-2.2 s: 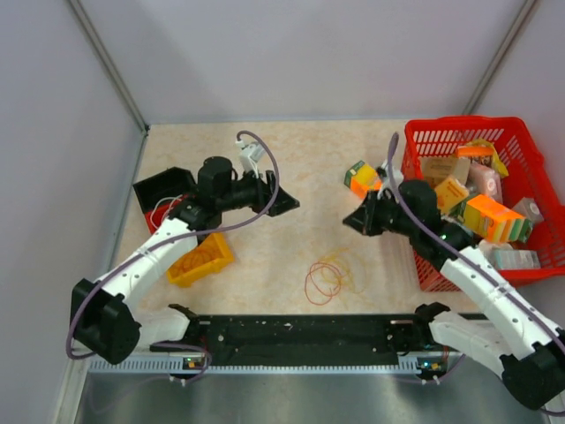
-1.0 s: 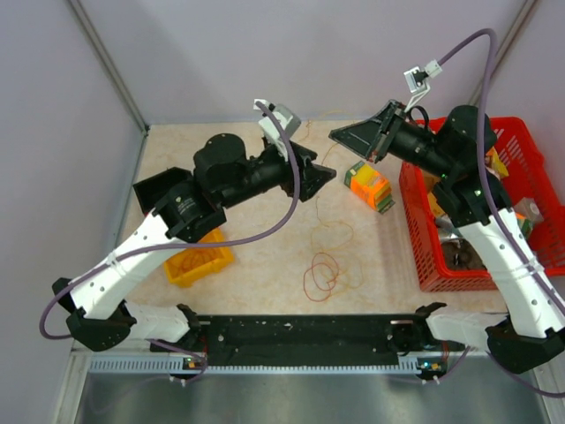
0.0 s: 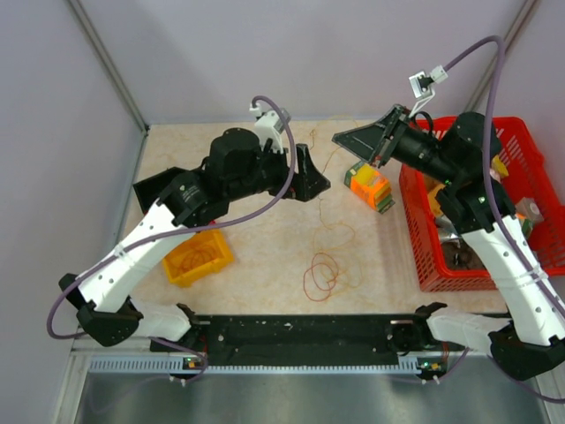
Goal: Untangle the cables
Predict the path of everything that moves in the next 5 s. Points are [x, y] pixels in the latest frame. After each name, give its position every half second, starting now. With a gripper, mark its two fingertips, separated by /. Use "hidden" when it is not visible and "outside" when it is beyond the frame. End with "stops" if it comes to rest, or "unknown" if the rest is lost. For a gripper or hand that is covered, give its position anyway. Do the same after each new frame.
red cable: [321, 277] [321, 277] [321, 277] [321, 277] [321, 277] [320, 277] [319, 277] [317, 277] [310, 267] [274, 219] [264, 215]
yellow cable: [328, 185] [328, 185] [329, 185] [330, 184] [333, 184] [326, 176] [317, 167] [312, 164] [306, 158] [262, 155] [270, 165]
yellow cable: [342, 264] [342, 264] [342, 264] [342, 264] [342, 264] [341, 264] [339, 263] [336, 261] [333, 255] [323, 236] [319, 231]
yellow cable: [344, 272] [344, 272] [344, 272] [344, 272] [344, 272] [343, 271] [342, 270] [339, 268] [336, 262] [324, 239] [321, 233]
robot's left gripper: [301, 178]/[329, 184] [284, 160]/[315, 172] [286, 171]/[309, 177] [312, 170]/[330, 180] [328, 170]/[332, 172] [314, 167]/[314, 167] [309, 164]/[309, 164] [303, 158]/[303, 158] [293, 152]/[293, 152] [225, 145]/[225, 145] [253, 152]/[253, 152]
robot's right gripper: [334, 136]/[334, 136] [335, 136]/[335, 136] [337, 136]/[337, 136] [336, 137]/[336, 137] [335, 139]/[335, 139] [330, 195]/[346, 190] [332, 225]/[335, 223] [330, 220]/[347, 217] [342, 210]/[342, 210] [367, 216]/[367, 216] [339, 210]/[339, 210]

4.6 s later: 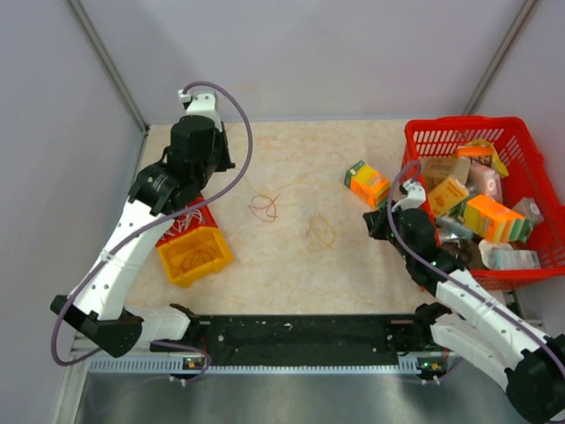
red cable: [264, 207] [264, 218] stops
yellow cable: [251, 154] [277, 169] [270, 173] [218, 146] [174, 145] hidden hidden [175, 187] [173, 189] [169, 190] [165, 189]
robot's left gripper: [226, 148]/[226, 148] [267, 157]/[267, 157] [267, 162]/[267, 162] [195, 148]/[195, 148] [150, 136]/[150, 136] [150, 177]/[150, 177] [165, 198]/[165, 198] [183, 194]/[183, 194] [176, 194]/[182, 176] [152, 184]/[163, 163] [127, 193]/[133, 174]
robot's right gripper: [365, 214]/[365, 214] [330, 202]/[330, 202] [314, 237]/[314, 237] [367, 222]/[367, 222] [349, 224]/[349, 224] [358, 217]/[358, 217] [356, 219]/[356, 219] [356, 220]/[356, 220] [354, 220]/[354, 220] [352, 220]/[352, 220] [349, 223]/[349, 223]

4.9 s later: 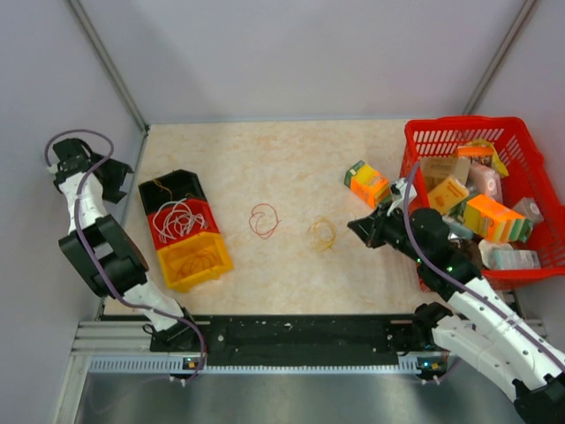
yellow cable: [165, 189] [165, 189] [165, 189] [165, 189] [160, 190] [164, 188] [168, 188] [167, 188] [175, 193] [184, 195] [176, 194]
robot's left gripper: [126, 192]/[132, 173] [137, 195]/[139, 179] [140, 192]/[139, 180] [141, 191]/[140, 181] [144, 187]/[144, 187] [145, 170]/[145, 170] [156, 177]/[156, 177] [157, 175]/[157, 175] [171, 190]/[171, 190] [208, 185]/[208, 185] [184, 175]/[184, 175]

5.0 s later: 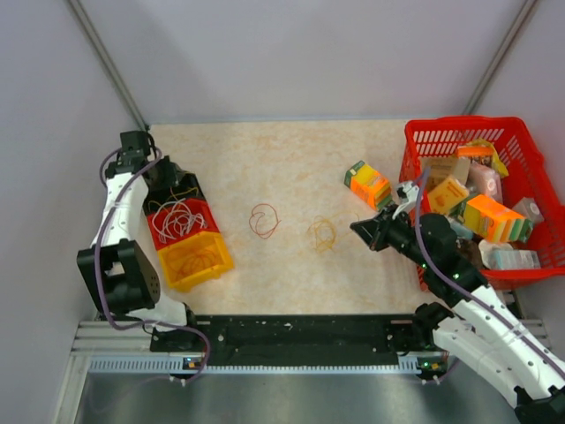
yellow cable: [323, 231] [323, 231] [323, 231] [323, 231] [325, 229] [328, 218] [331, 209] [333, 211] [319, 209] [239, 189] [182, 180]
robot's left gripper: [182, 174]/[182, 174] [176, 152]/[176, 152] [165, 182]/[165, 182] [161, 191]/[161, 191] [163, 181]/[170, 152] [255, 164]/[268, 159] [308, 177]/[317, 195] [333, 185]/[350, 204] [341, 196]/[341, 196] [221, 147]/[221, 147] [169, 165]/[169, 165]
robot's right gripper: [352, 224]/[352, 224] [351, 225]/[351, 225] [351, 225]/[351, 225] [351, 225]/[351, 225] [349, 222]/[349, 222] [360, 178]/[360, 178] [355, 177]/[355, 177] [356, 183]/[356, 183] [352, 187]/[356, 185] [354, 194]/[377, 186] [351, 201]/[374, 193]

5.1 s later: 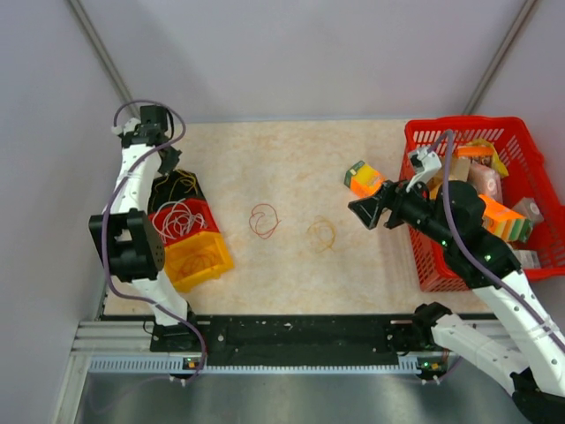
yellow cable: [321, 234] [321, 234] [321, 234] [321, 234] [318, 234] [317, 232] [320, 221] [325, 215] hidden hidden hidden
robot's left gripper: [171, 169]/[171, 169] [161, 194]/[163, 191] [159, 197]/[167, 175] [253, 184]/[272, 178] [272, 198]/[290, 201] [270, 200]/[289, 206] [315, 218]/[324, 228] [328, 225]/[337, 235] [335, 225]/[348, 235] [333, 212]/[348, 220] [334, 212]/[334, 212]
robot's right gripper: [351, 203]/[373, 195] [347, 207]/[370, 200] [342, 212]/[363, 206] [325, 233]/[345, 232] [320, 238]/[337, 242] [324, 240]/[324, 240] [325, 221]/[325, 221] [329, 213]/[329, 213] [335, 208]/[335, 208] [338, 207]/[338, 207] [337, 202]/[348, 209]

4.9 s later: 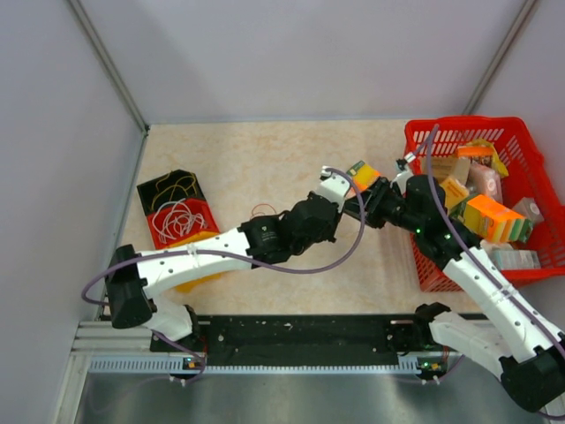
red cable: [264, 220] [264, 220] [264, 220] [264, 220] [264, 220] [264, 220] [264, 220] [265, 222] [268, 222] [249, 205] hidden
robot's left gripper: [338, 215]/[338, 215] [240, 161]/[240, 161] [166, 152]/[166, 152] [171, 189]/[172, 188] [161, 189]/[179, 171] [256, 216]/[283, 216] [251, 223]/[278, 223] [250, 228]/[269, 227] [259, 229]/[259, 229] [241, 210]/[241, 210] [201, 234]/[201, 234]
robot's right gripper: [339, 204]/[342, 207] [348, 199]/[368, 201] [345, 203]/[367, 205] [342, 210]/[363, 211] [338, 221]/[357, 222] [337, 224]/[356, 225] stops

